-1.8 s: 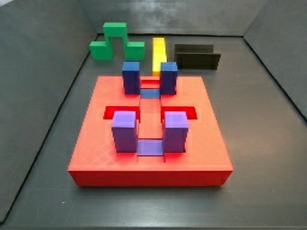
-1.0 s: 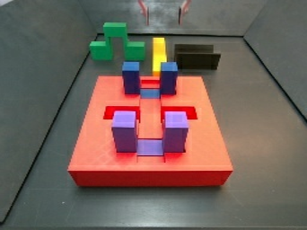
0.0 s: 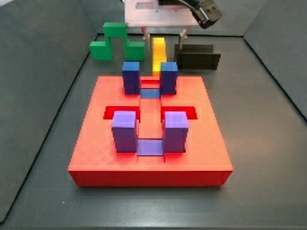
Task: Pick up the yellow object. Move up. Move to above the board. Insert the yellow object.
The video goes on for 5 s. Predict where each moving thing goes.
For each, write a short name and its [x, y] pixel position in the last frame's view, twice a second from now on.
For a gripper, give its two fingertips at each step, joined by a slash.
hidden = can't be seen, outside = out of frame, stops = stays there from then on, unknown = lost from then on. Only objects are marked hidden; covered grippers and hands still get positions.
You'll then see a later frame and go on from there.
yellow block: [159, 57] [159, 57] [159, 57] [159, 57] [158, 57] [157, 57] [155, 57] [153, 55] [153, 35] hidden hidden
gripper: [179, 48]/[151, 49] [177, 54]/[149, 54] [173, 57]/[145, 56] [171, 60]/[143, 59] [162, 61]/[150, 60] [163, 61]/[151, 61] [162, 61]/[149, 61] [159, 61]/[147, 60] [160, 36]/[147, 36] outside outside

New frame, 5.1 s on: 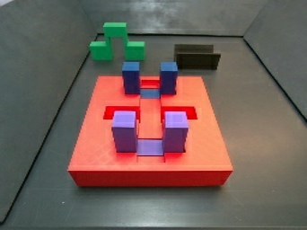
yellow block: hidden hidden hidden [178, 22] [167, 56] [152, 76] [147, 84] [144, 90] [146, 93] [148, 90] [155, 89]
gripper: outside outside outside [185, 0]/outside [179, 52]/[155, 51] [163, 71]/[140, 70] [160, 77]/[137, 77] [157, 81]/[133, 81] [160, 85]/[136, 84] [161, 84]/[138, 84] [165, 82]/[143, 81]

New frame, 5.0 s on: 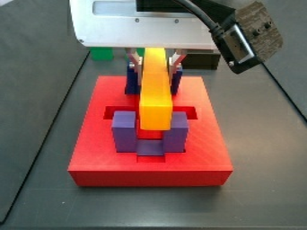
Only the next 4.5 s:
yellow block: [155, 89] [151, 91] [147, 93] [149, 98] [153, 103] [150, 109] [150, 117] [150, 119] [150, 120] [152, 122]
gripper: [165, 82]/[143, 81] [163, 81]/[141, 81] [161, 83]/[138, 82] [160, 89]/[137, 87] [164, 92]/[142, 90] [161, 97]/[140, 95] [159, 106]/[139, 105] [159, 108]/[138, 106] [159, 109]/[138, 107] [160, 110]/[140, 109]

